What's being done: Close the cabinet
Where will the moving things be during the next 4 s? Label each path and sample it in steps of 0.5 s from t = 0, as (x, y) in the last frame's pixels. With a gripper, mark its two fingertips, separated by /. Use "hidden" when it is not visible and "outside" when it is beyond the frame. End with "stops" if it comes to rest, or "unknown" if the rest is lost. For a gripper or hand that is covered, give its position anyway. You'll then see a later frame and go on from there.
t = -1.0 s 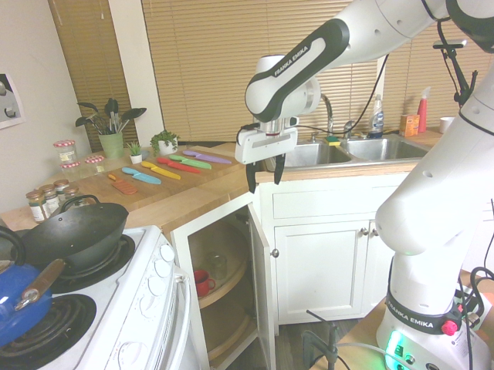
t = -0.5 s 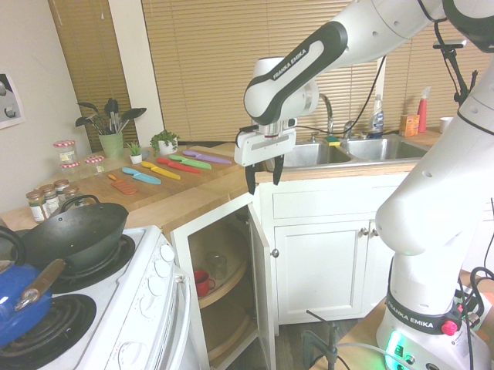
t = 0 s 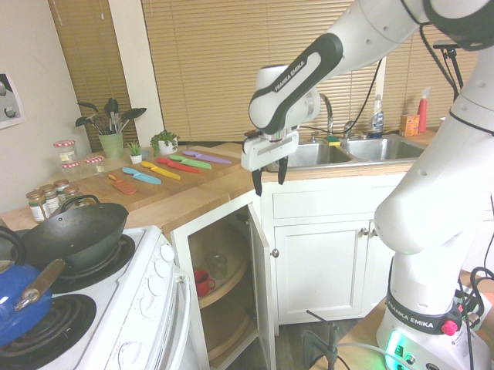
white cabinet door: (262, 290) (262, 290) (262, 290) (262, 290) (262, 290) (262, 290) (262, 290) (258, 291) (252, 294)
robot gripper: (259, 196)/(281, 184) (272, 206)/(291, 195) (278, 226)/(293, 213) (277, 229)/(288, 218) (276, 233)/(284, 224) (275, 236)/(279, 229) (271, 236)/(274, 231) (262, 240)/(264, 234) (254, 244)/(255, 237)

